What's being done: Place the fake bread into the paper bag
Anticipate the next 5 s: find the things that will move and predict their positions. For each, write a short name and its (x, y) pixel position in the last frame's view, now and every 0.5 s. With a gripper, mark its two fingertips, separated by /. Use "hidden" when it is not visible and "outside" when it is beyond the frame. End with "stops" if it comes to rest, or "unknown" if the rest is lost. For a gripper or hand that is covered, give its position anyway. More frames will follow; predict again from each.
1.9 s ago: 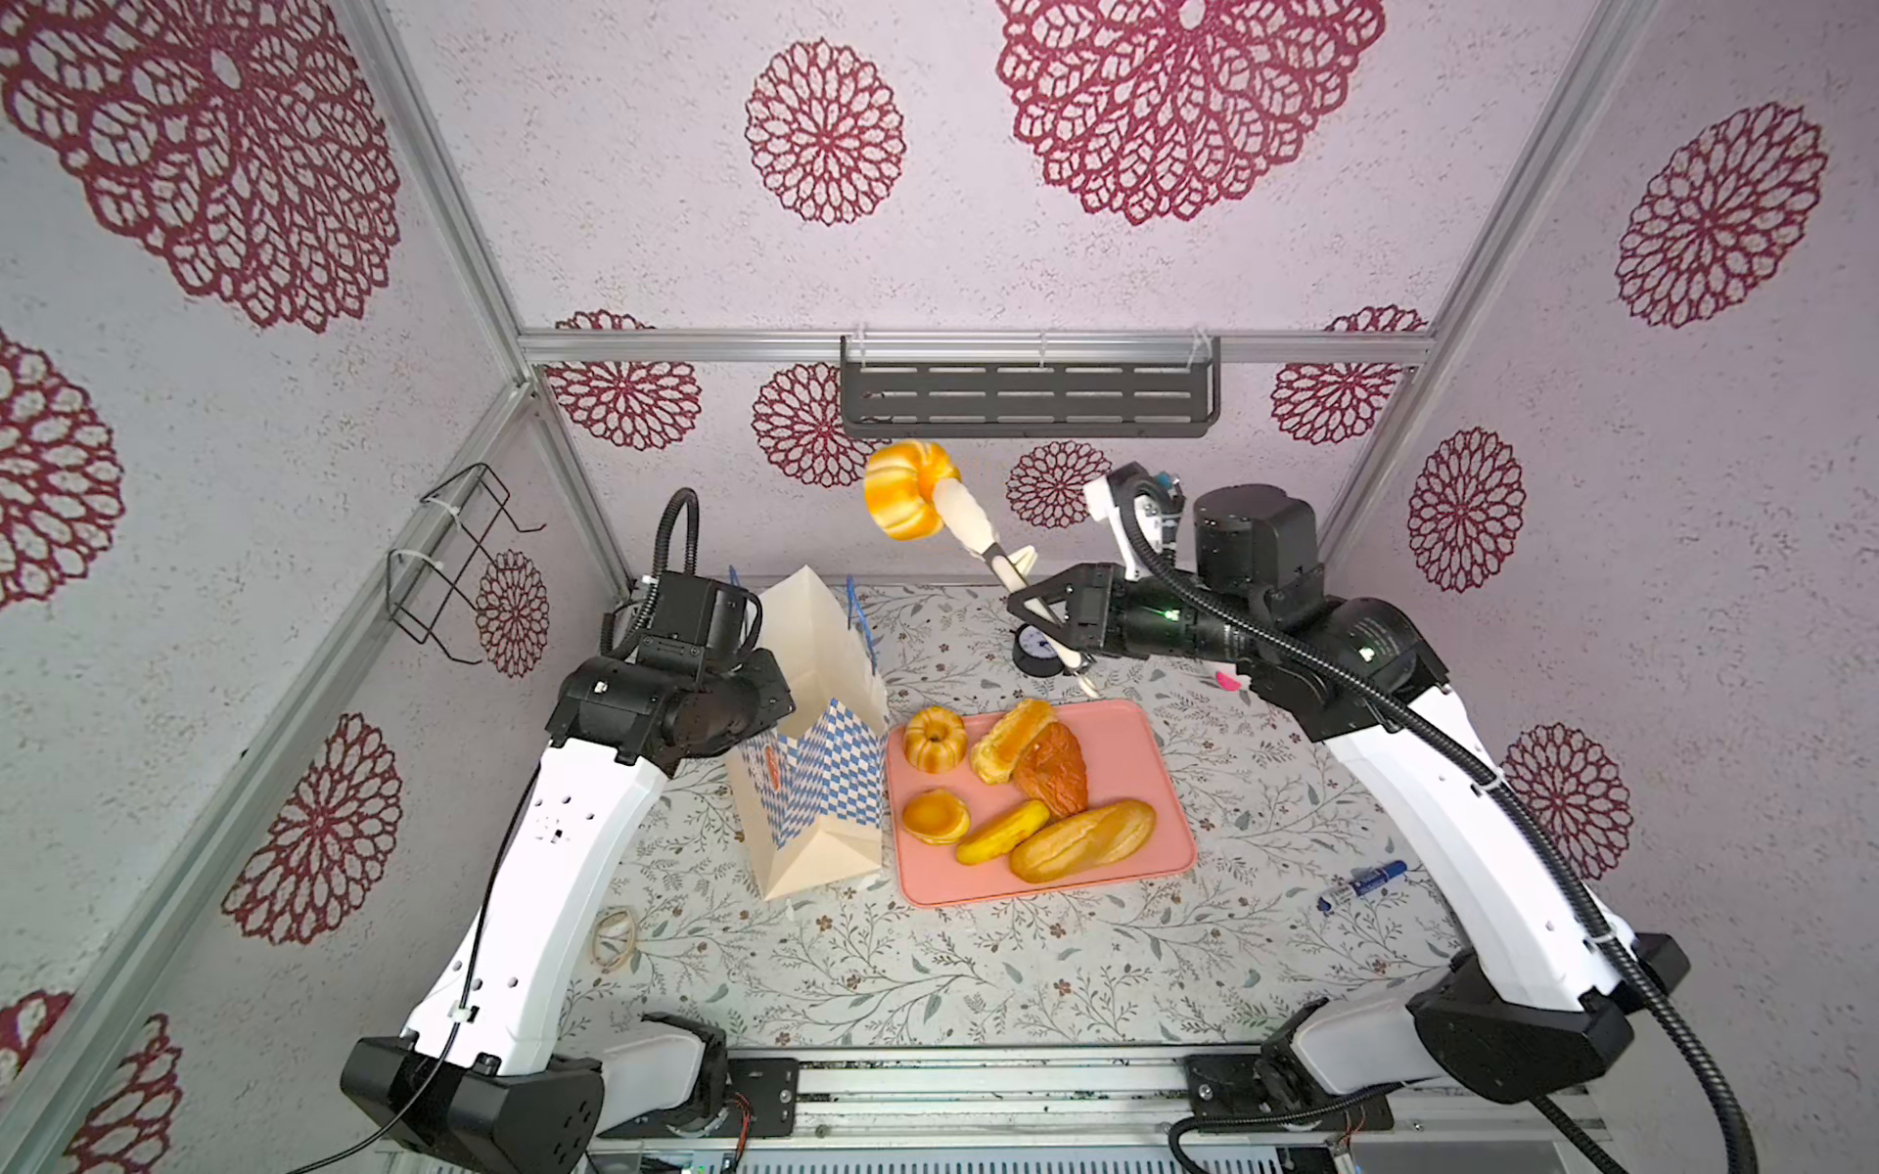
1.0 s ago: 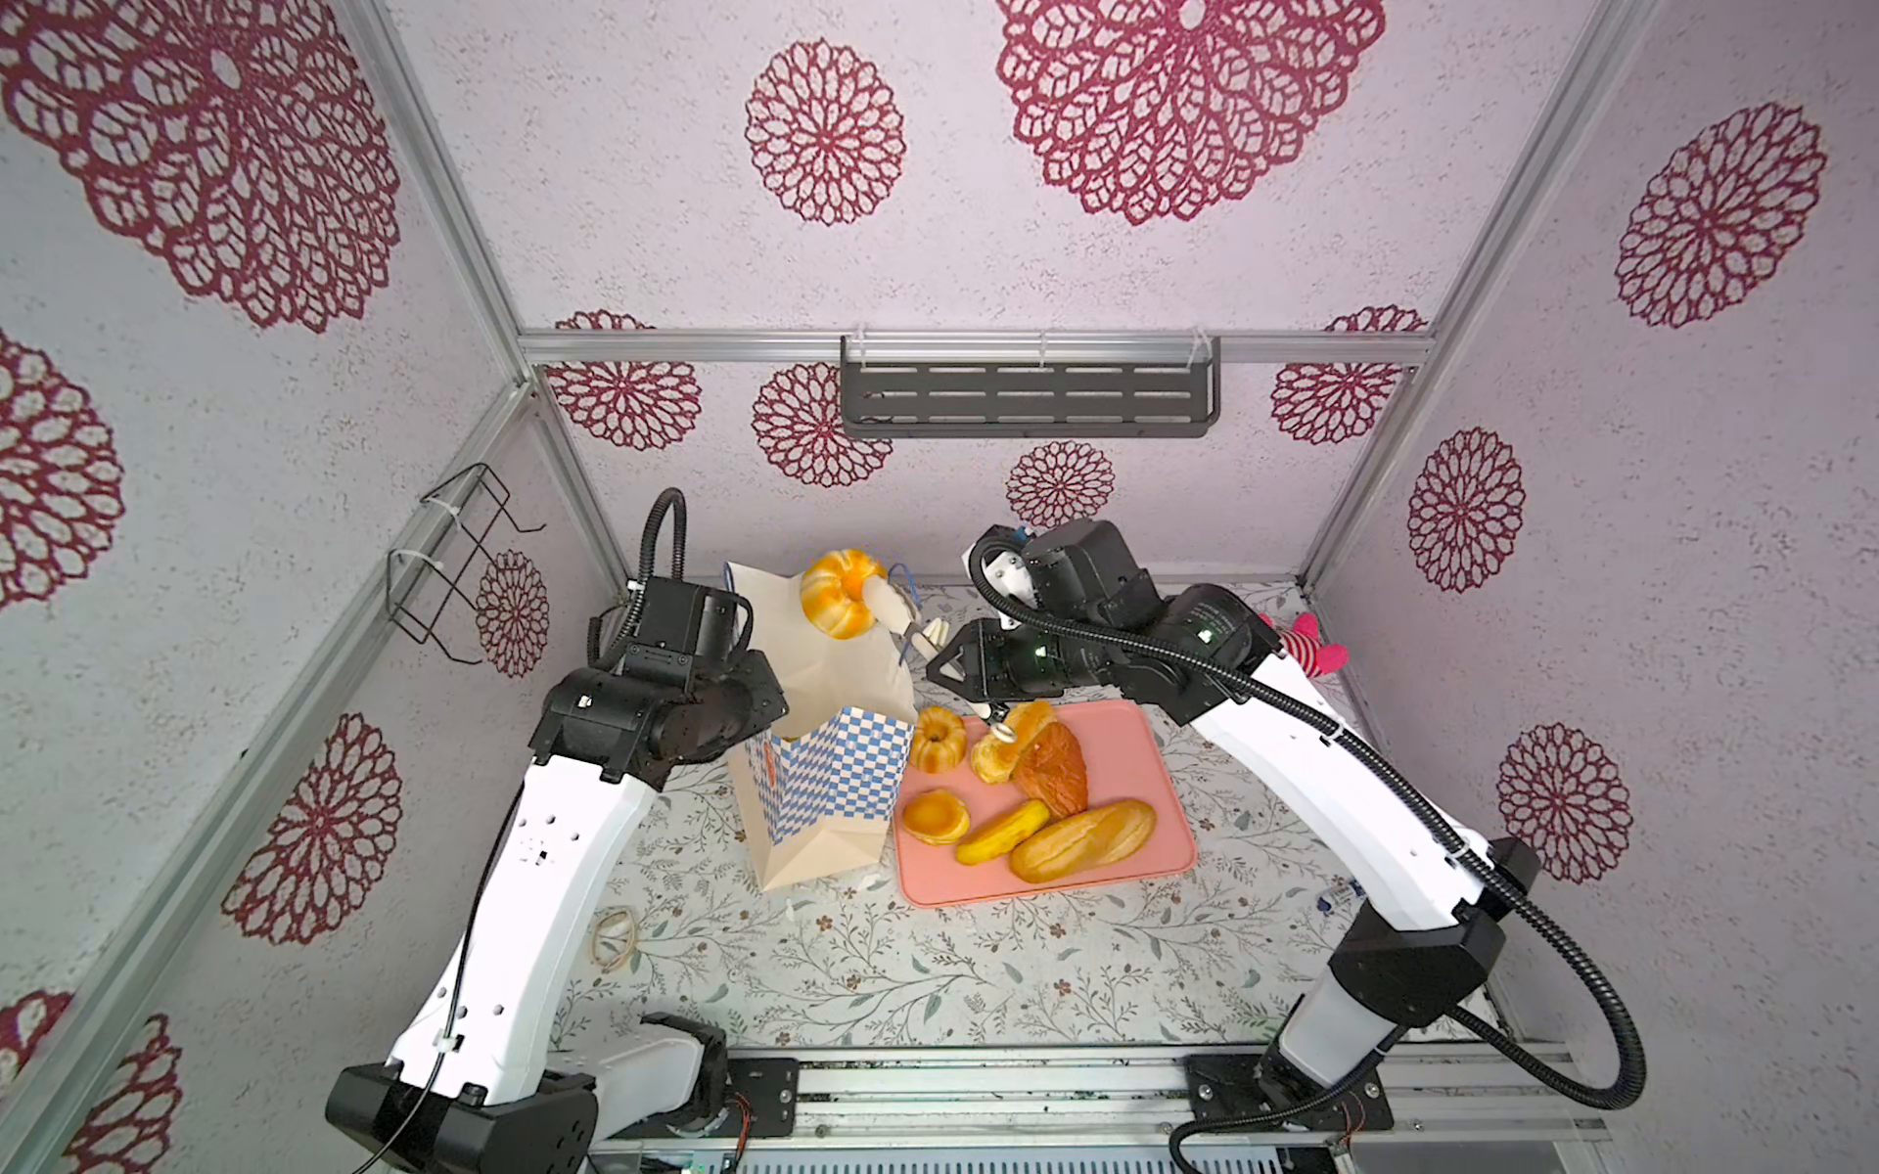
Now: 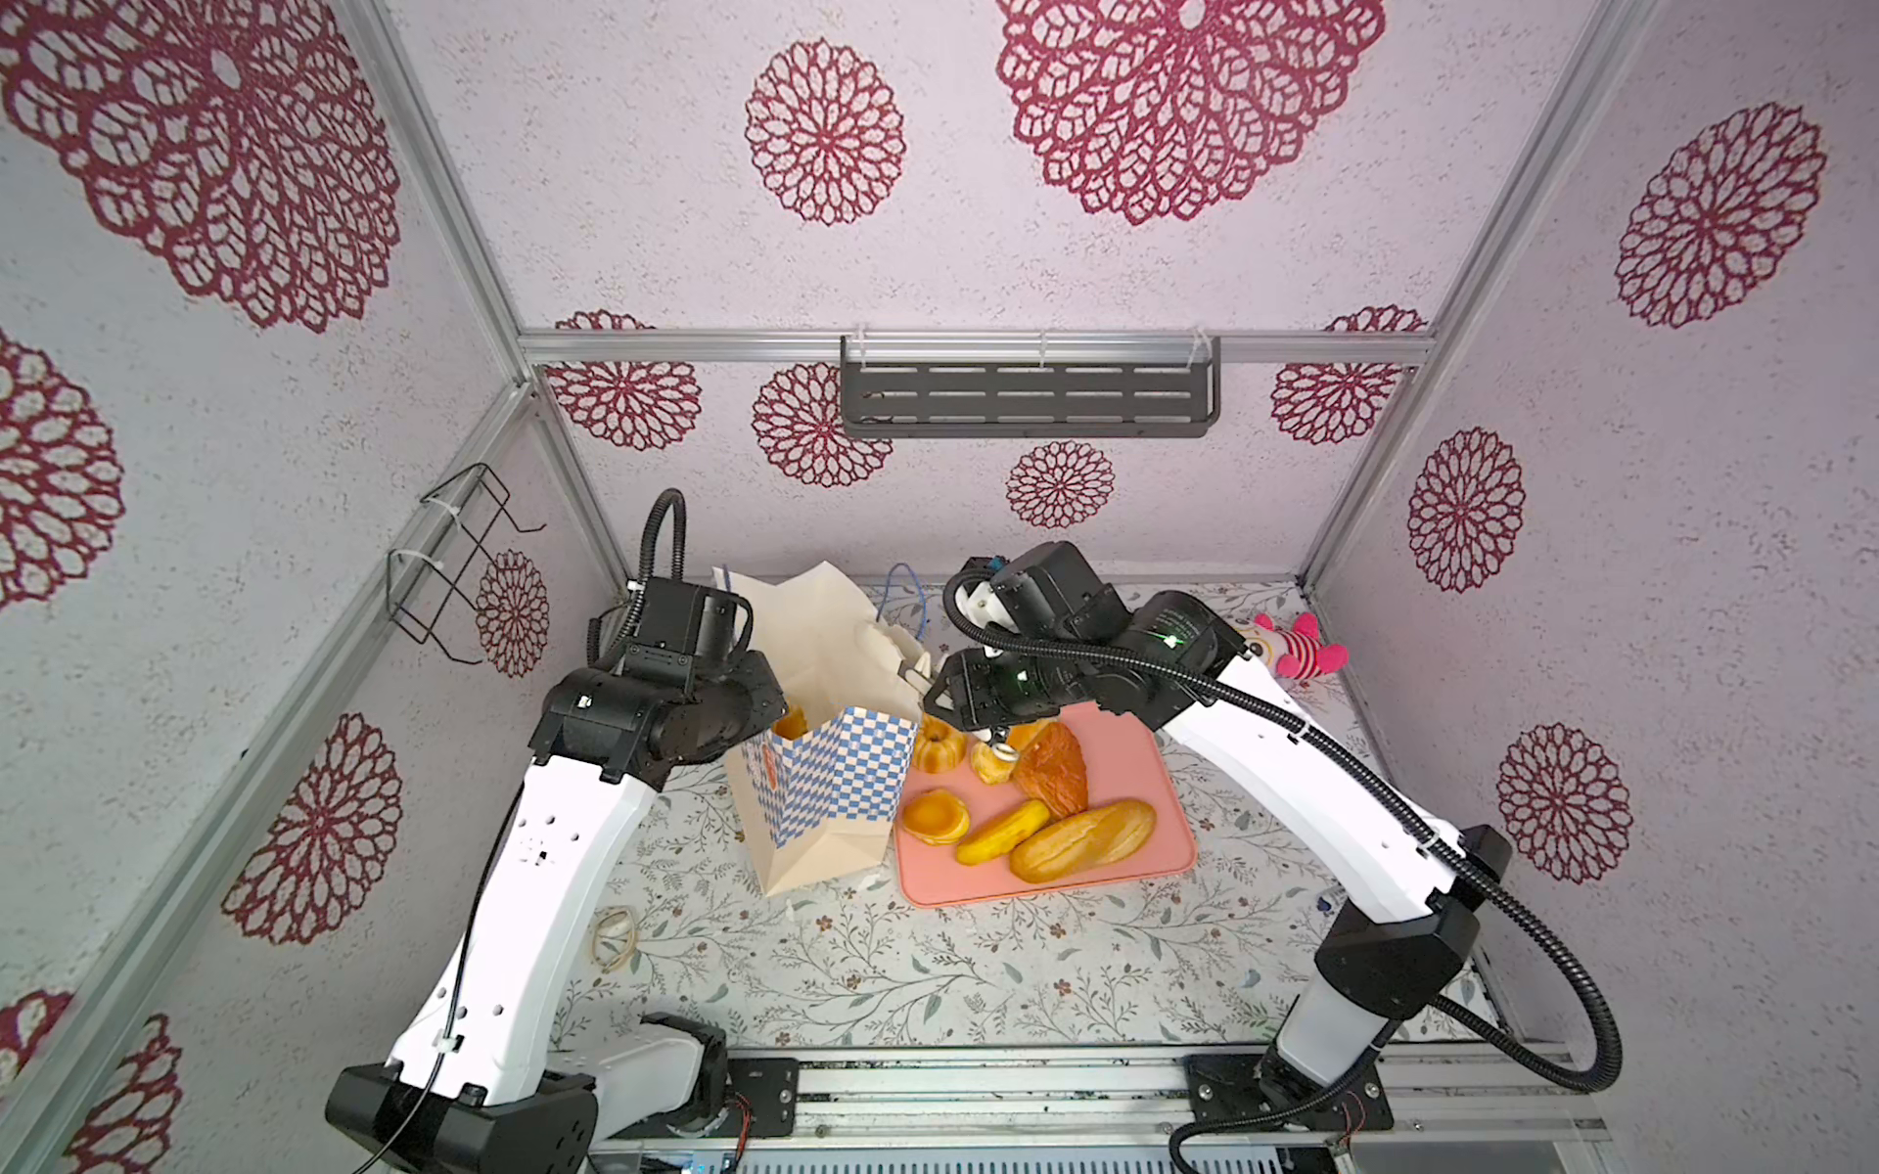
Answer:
brown triangular pastry: (1051, 769) (1051, 769) (1051, 769) (1051, 769) (1051, 769) (1051, 769) (1050, 769) (1048, 771) (1045, 772) (1063, 751) (1048, 640)
cream-tipped tongs: (939, 687) (1010, 651) (1081, 615) (1129, 681) (1147, 751) (1129, 772) (1117, 772) (1113, 774) (1110, 775) (1122, 751) (1122, 660)
robot's right gripper: (928, 704)/(957, 701) (932, 667)/(960, 664) (1056, 619)/(1082, 622) (1132, 702)/(1157, 711) (1139, 764)/(1163, 776) (1116, 783)/(1142, 795) (1104, 790)/(1132, 800) (1097, 785)/(1124, 795) (1100, 786)/(1118, 793) (1116, 768)/(1133, 774) (1115, 677)/(1130, 685)

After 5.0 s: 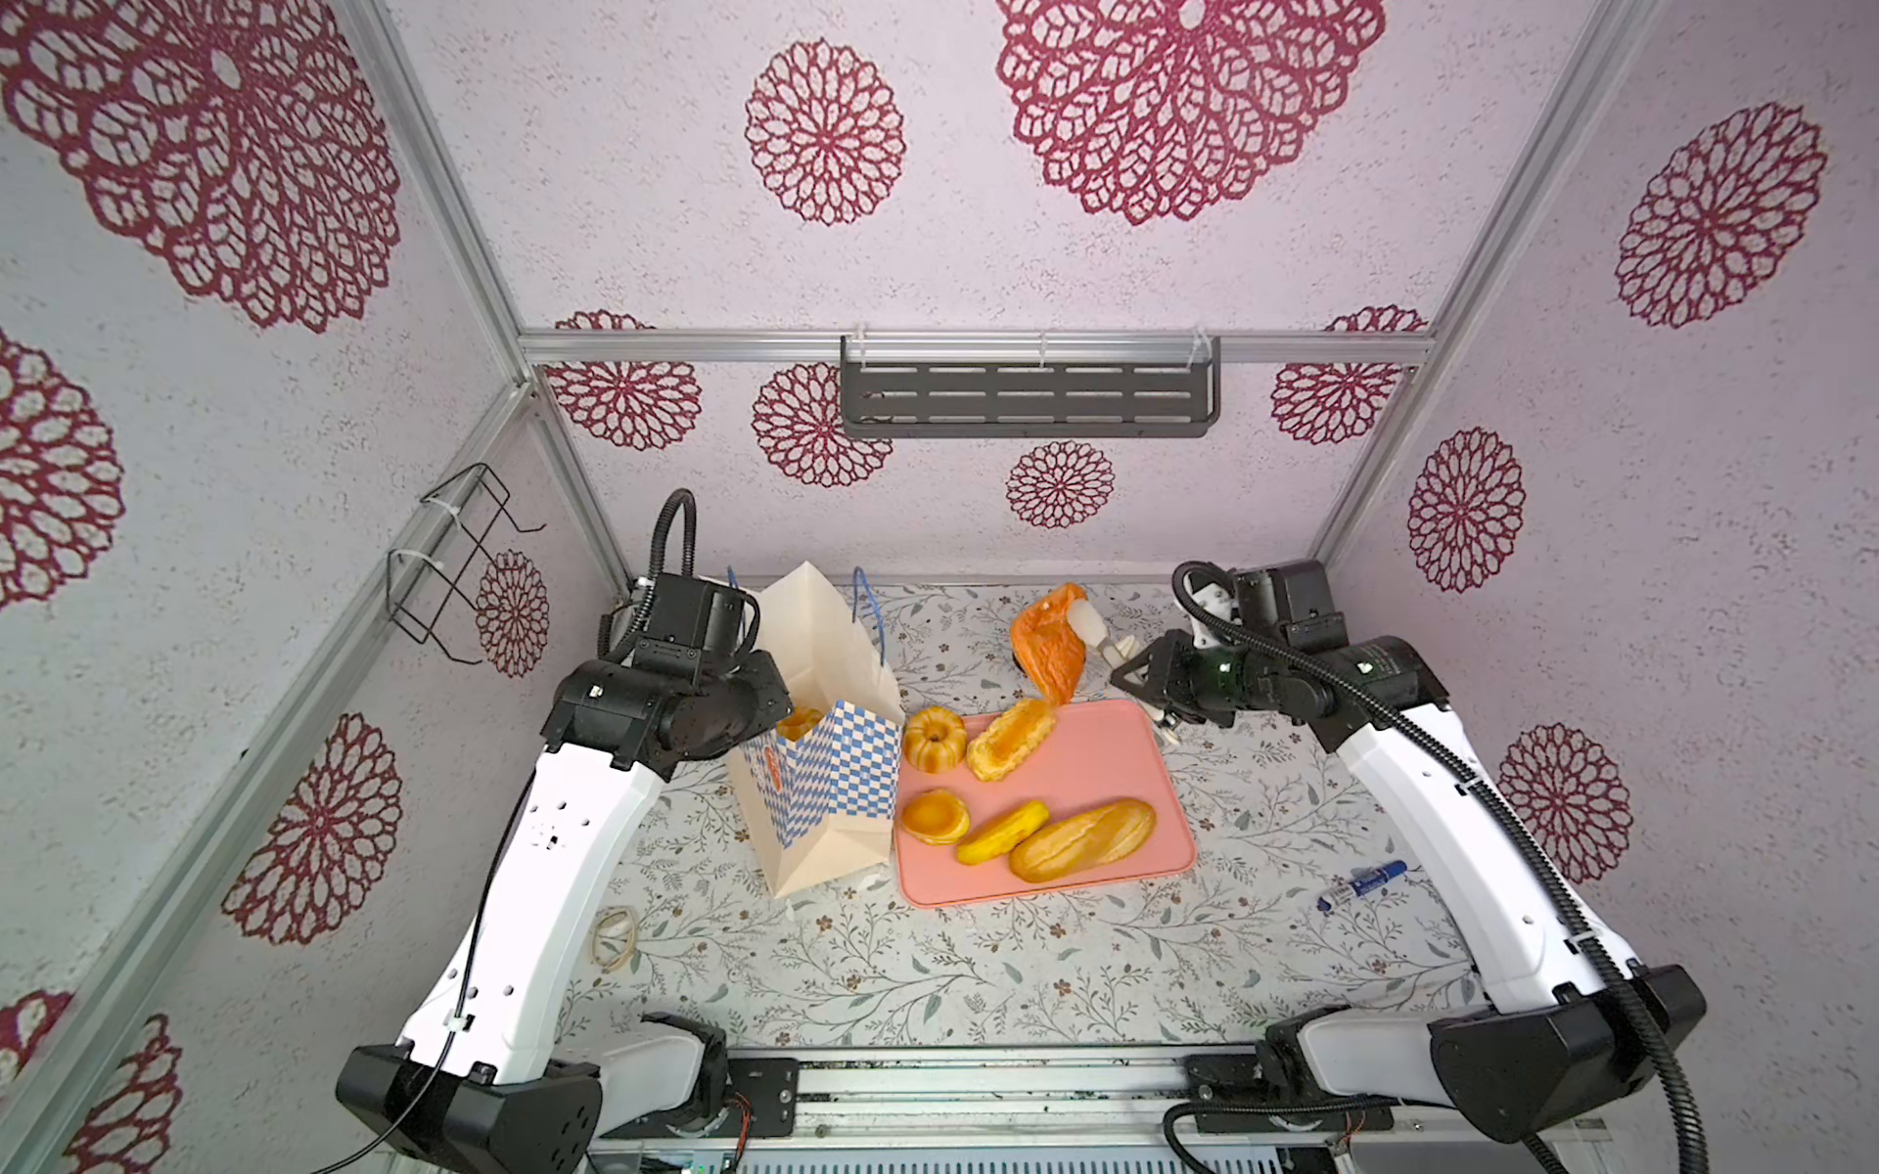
brown triangular pastry: (1048, 640) (964, 567) (848, 549) (819, 595) (812, 657) (804, 719) stops
cream-tipped tongs: (1122, 660) (1054, 602) (954, 585) (930, 607) (926, 640) (922, 672) (936, 610) (1127, 593) (1130, 743) (1116, 737) (1094, 748)
robot's right gripper: (1115, 677)/(1130, 685) (1040, 596)/(1050, 604) (941, 587)/(950, 593) (915, 662)/(931, 664) (929, 696)/(947, 695) (921, 690)/(949, 688) (936, 632)/(963, 632) (1118, 612)/(1142, 623) (1114, 750)/(1134, 764) (1104, 746)/(1125, 761) (1076, 763)/(1096, 779)

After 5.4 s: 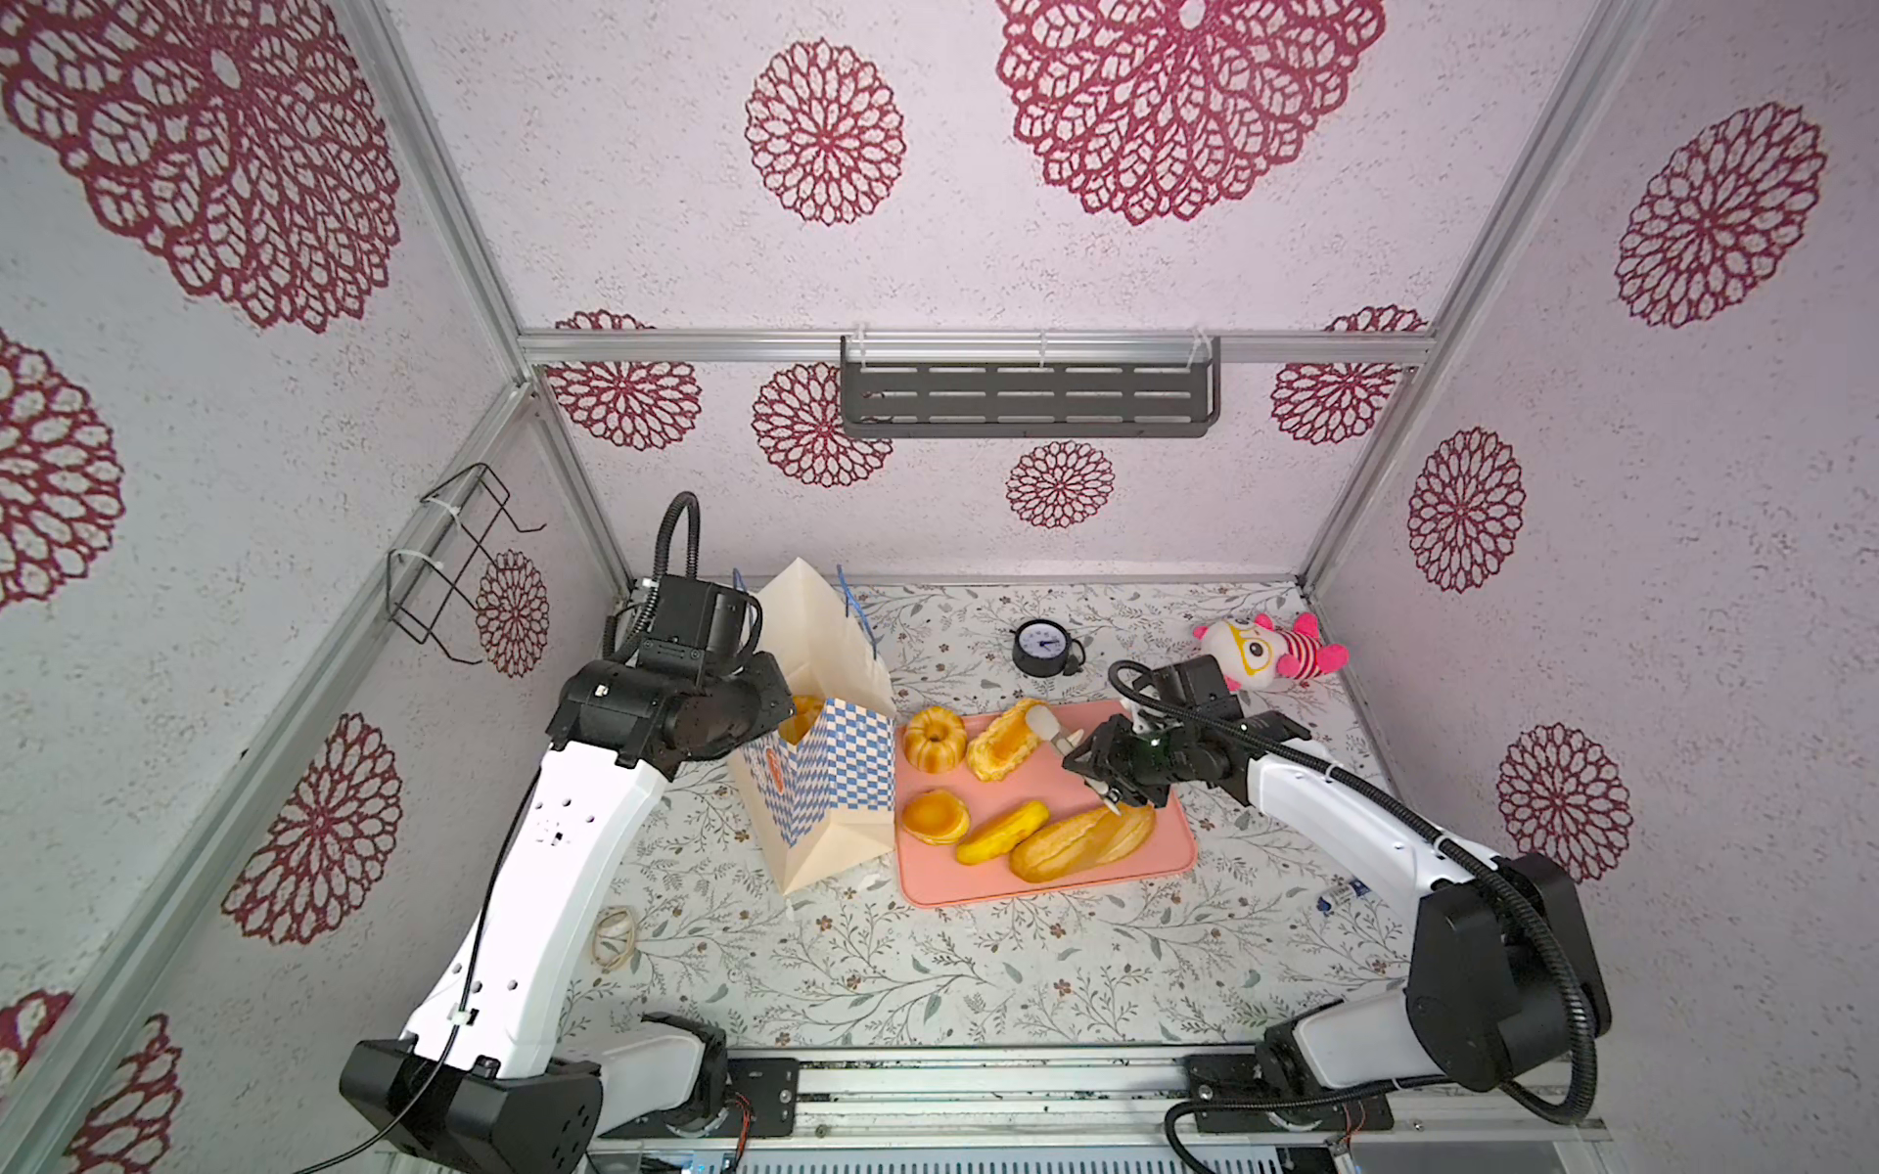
ridged yellow bread: (1010, 737) (1010, 737) (1010, 737) (1009, 736) (1008, 731) (1012, 697) (1008, 591) (878, 513) (829, 544) (831, 610) (814, 676)
cream-tipped tongs: (1077, 757) (1076, 759) (1073, 762) (1069, 758) (1073, 758) (1081, 734) (1083, 651) (977, 585) (928, 605) (922, 653) (913, 669)
robot's right gripper: (1064, 764)/(1084, 779) (1061, 766)/(1081, 781) (1061, 775)/(1081, 791) (1055, 766)/(1075, 782) (1056, 767)/(1068, 777) (1070, 752)/(1082, 762) (1079, 670)/(1092, 679) (969, 593)/(981, 597) (920, 623)/(937, 623) (924, 686)/(942, 680) (917, 702)/(940, 694)

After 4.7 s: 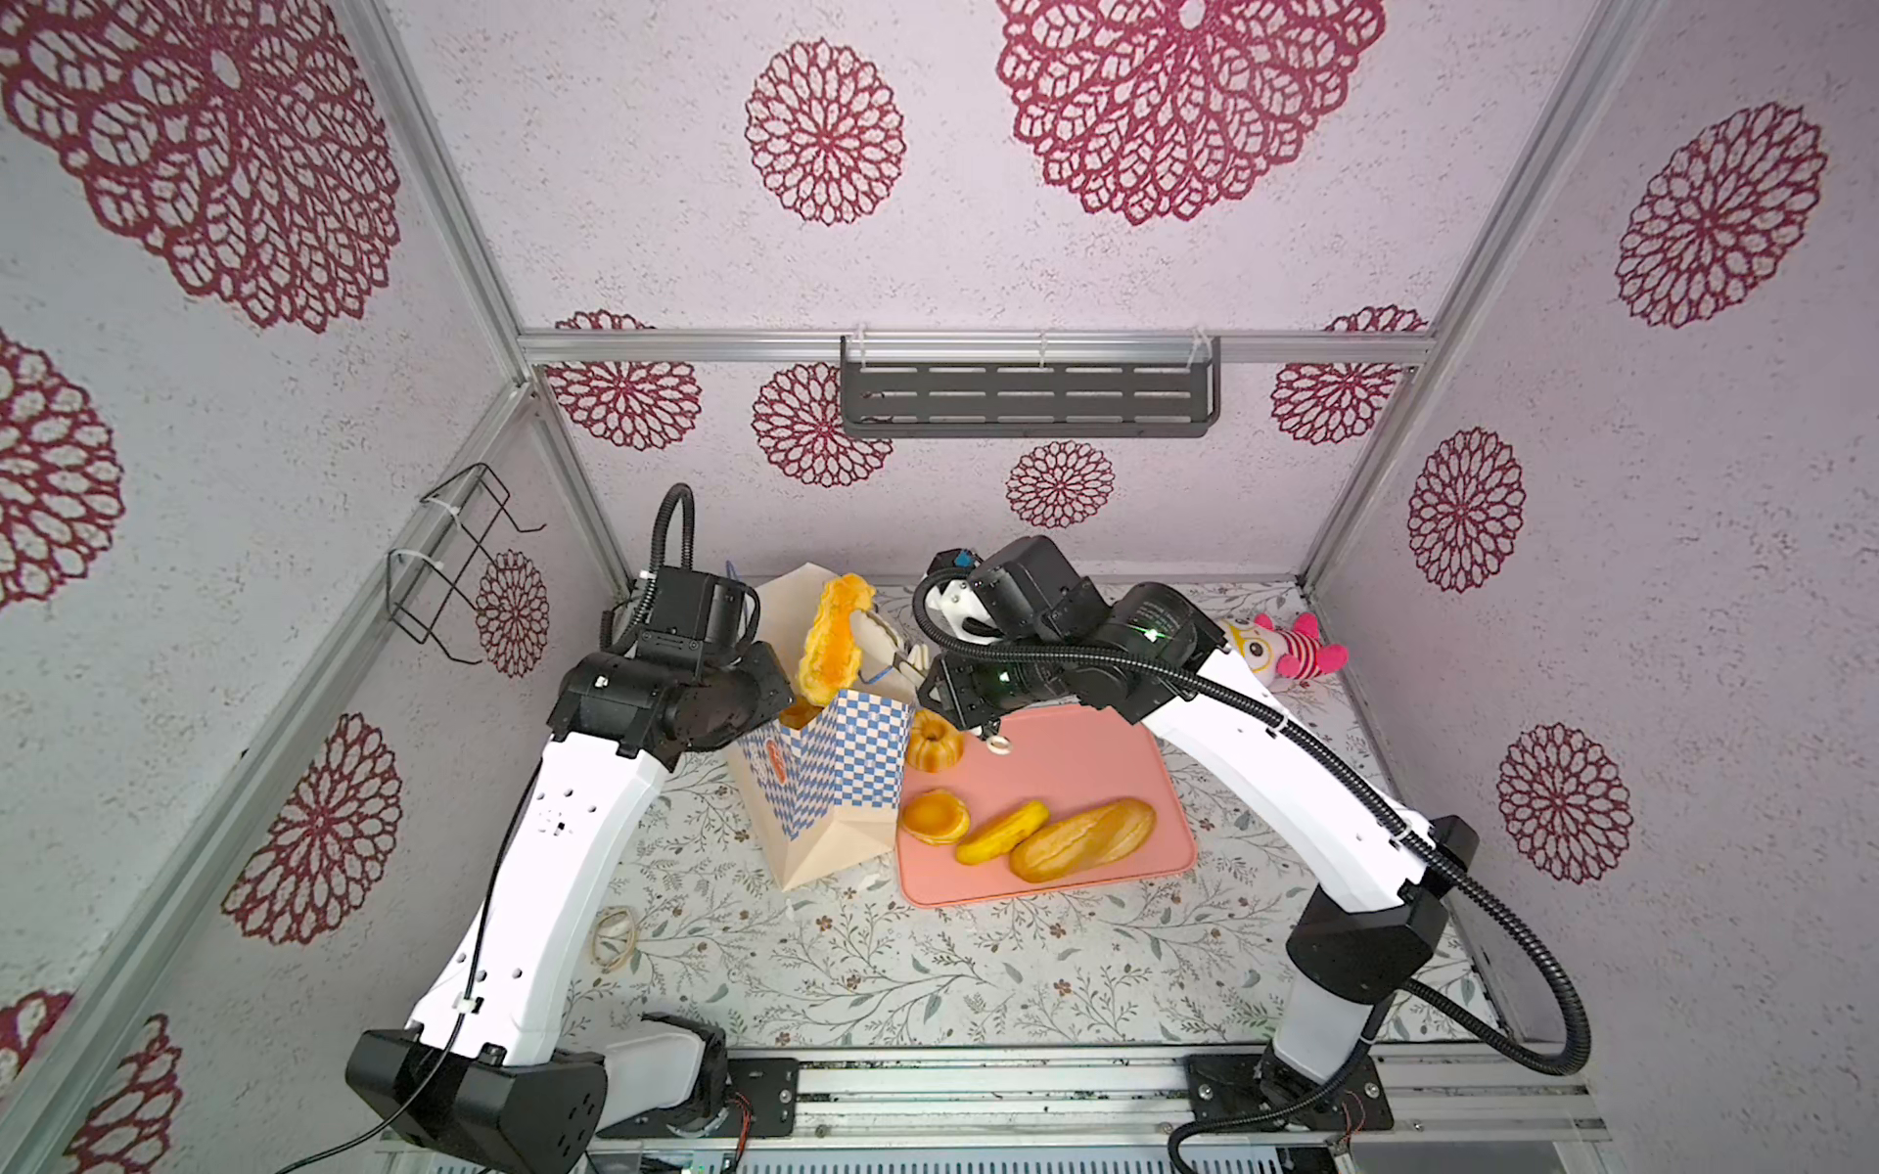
ridged yellow bread: (834, 637) (802, 701) stops
cream-tipped tongs: (922, 672) (907, 666) (1012, 625) (1120, 727) (1156, 825) (1159, 851) (1151, 858) (1142, 849) (1155, 842) stops
robot's right gripper: (924, 696)/(943, 690) (909, 693)/(936, 684) (983, 644)/(1008, 644) (1121, 728)/(1141, 740) (1147, 840)/(1166, 857) (1147, 863)/(1169, 883) (1137, 875)/(1160, 897) (1126, 864)/(1140, 878) (1139, 847)/(1153, 860) (1144, 867)/(1164, 887) (1145, 865)/(1166, 886)

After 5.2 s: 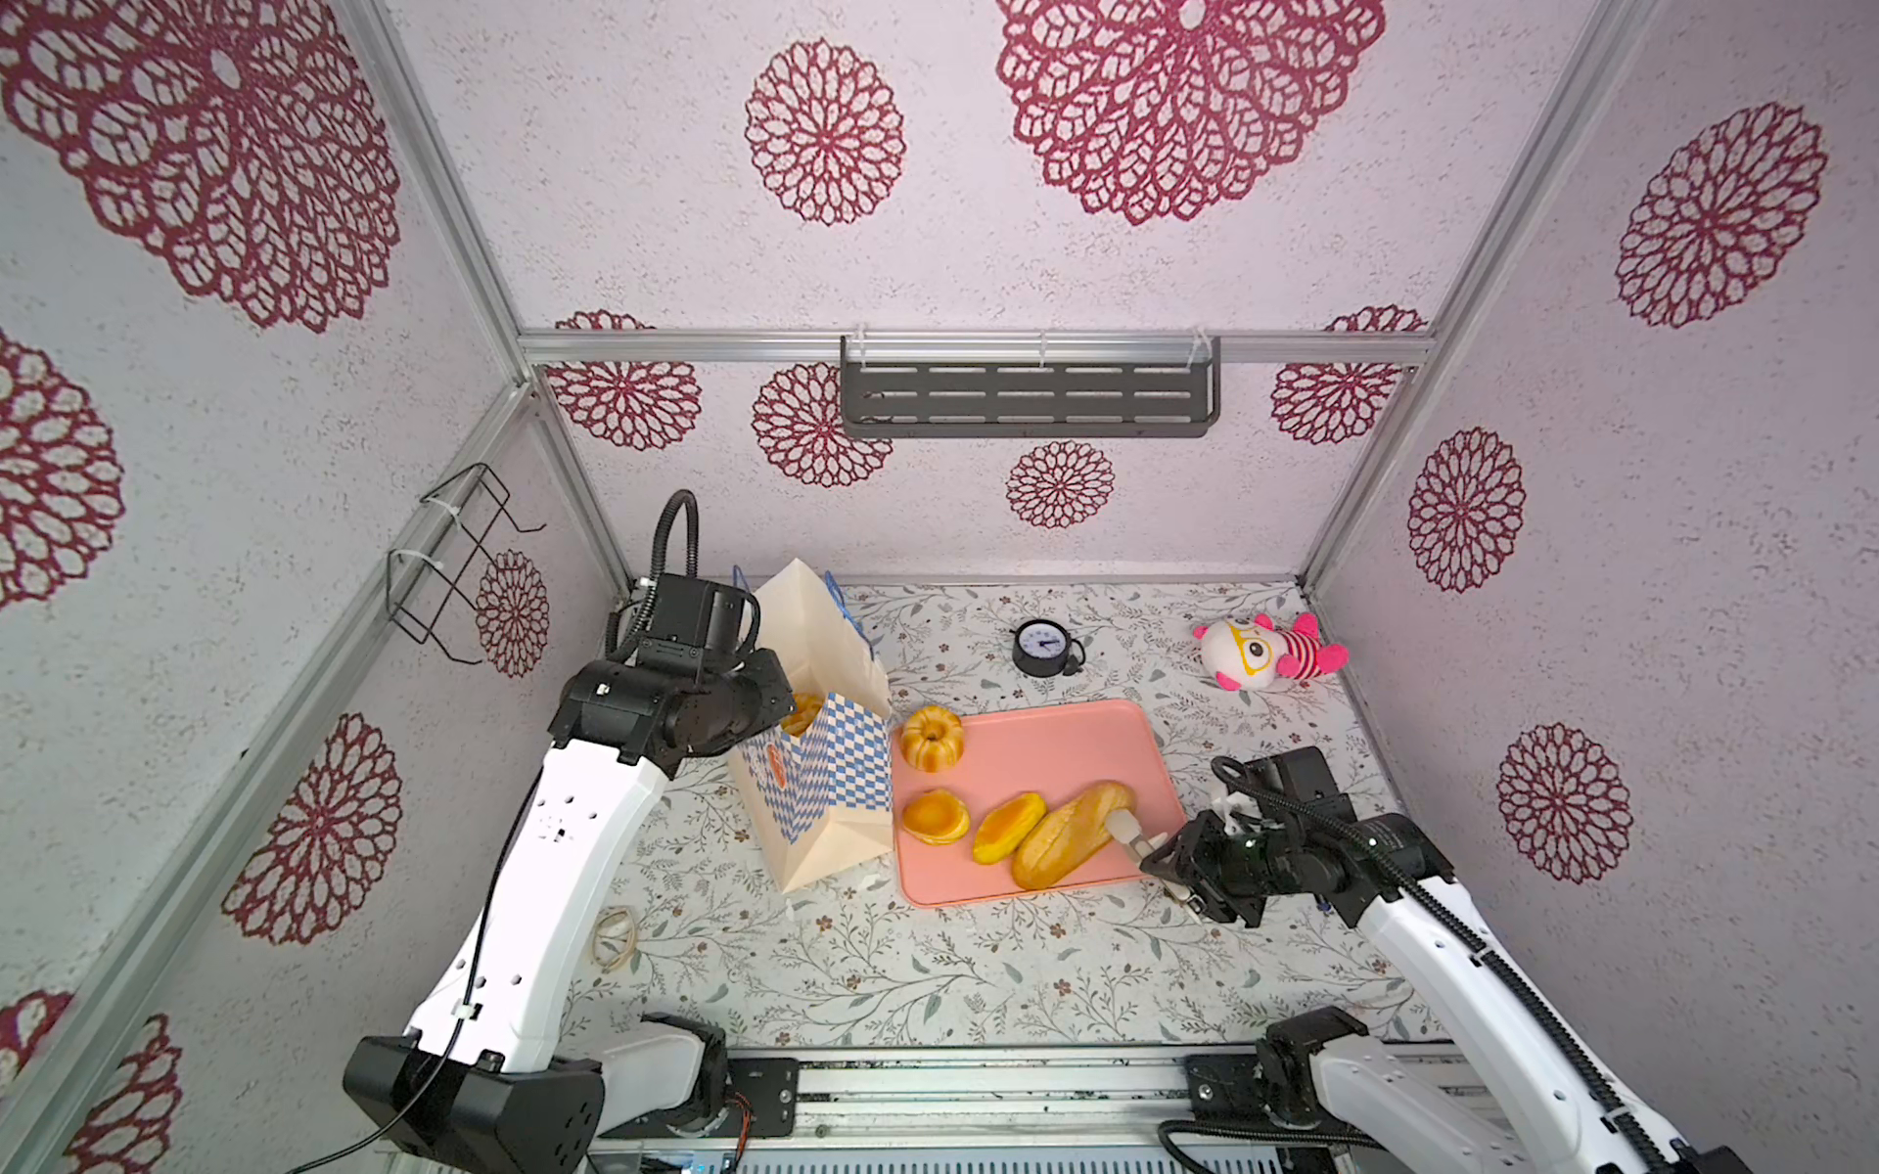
large oblong loaf: (1072, 834) (1075, 822) (1081, 802) (1089, 723) (1076, 616) (968, 523) (870, 497) (838, 533) (824, 599) (827, 628) (806, 691)
cream-tipped tongs: (1157, 857) (1158, 846) (1161, 827) (1174, 769) (1171, 679) (1077, 593) (986, 564) (946, 585) (932, 636) (931, 661) (926, 644)
robot's right gripper: (1143, 867)/(1164, 888) (1141, 852)/(1153, 866) (1146, 833)/(1159, 847) (1163, 792)/(1175, 804) (1167, 688)/(1179, 698) (1068, 606)/(1081, 612) (973, 579)/(987, 583) (938, 604)/(956, 604) (932, 660)/(950, 654) (928, 682)/(947, 676) (923, 667)/(952, 657)

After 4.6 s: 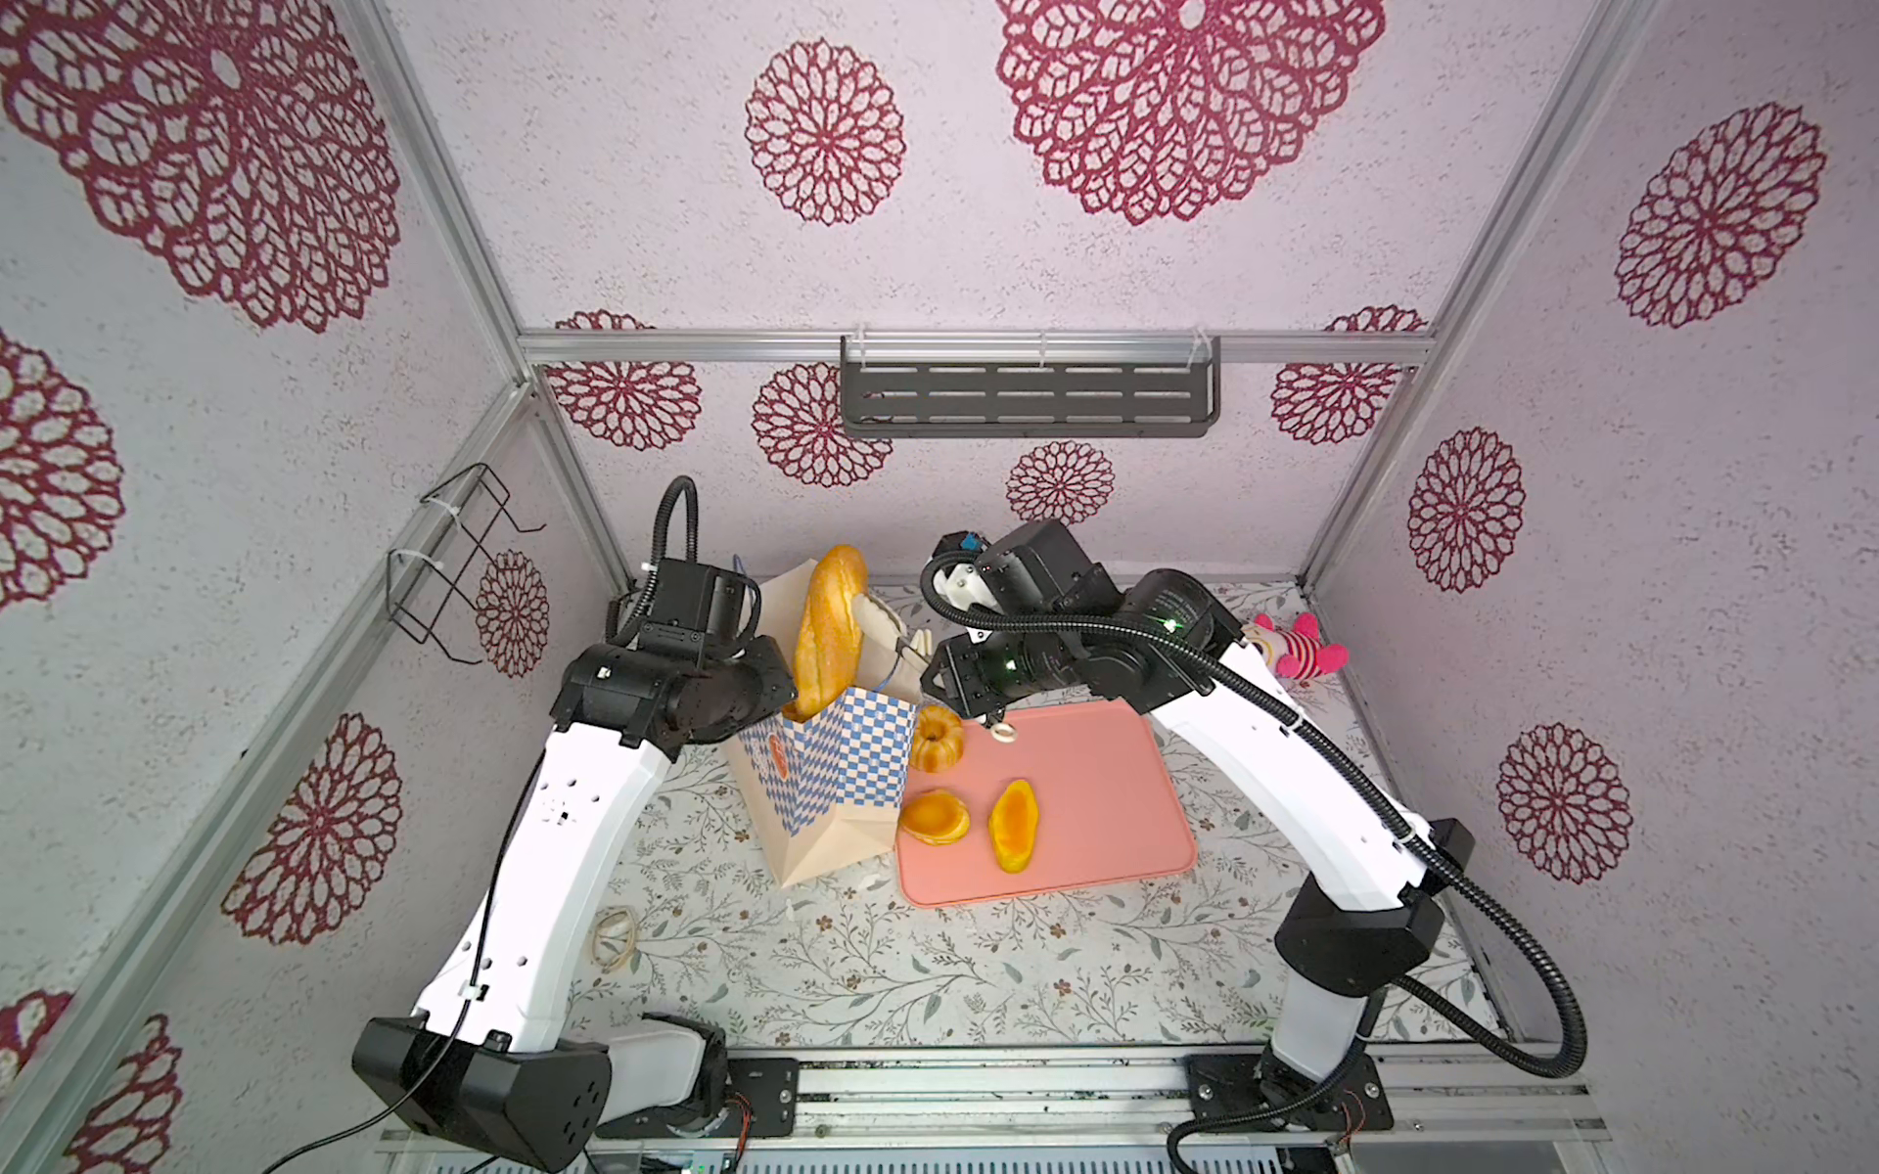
large oblong loaf: (828, 631) (803, 700) stops
small yellow oval bread: (1013, 825) (1013, 825) (1013, 825) (1013, 825) (1013, 825) (1007, 823) (998, 820) (995, 819) (998, 779) (1003, 712) (918, 591)
cream-tipped tongs: (931, 663) (925, 641) (1084, 637) (1112, 771) (1089, 818) (1074, 831) (1067, 836) (1058, 838) (1058, 809) (1064, 759) (989, 655)
robot's right gripper: (928, 682)/(947, 675) (925, 663)/(955, 654) (1066, 634)/(1095, 637) (1102, 804)/(1126, 814) (1083, 837)/(1110, 852) (1069, 857)/(1092, 870) (1063, 857)/(1078, 865) (1054, 856)/(1075, 868) (1046, 864)/(1060, 871) (1056, 795)/(1071, 801) (997, 659)/(1011, 663)

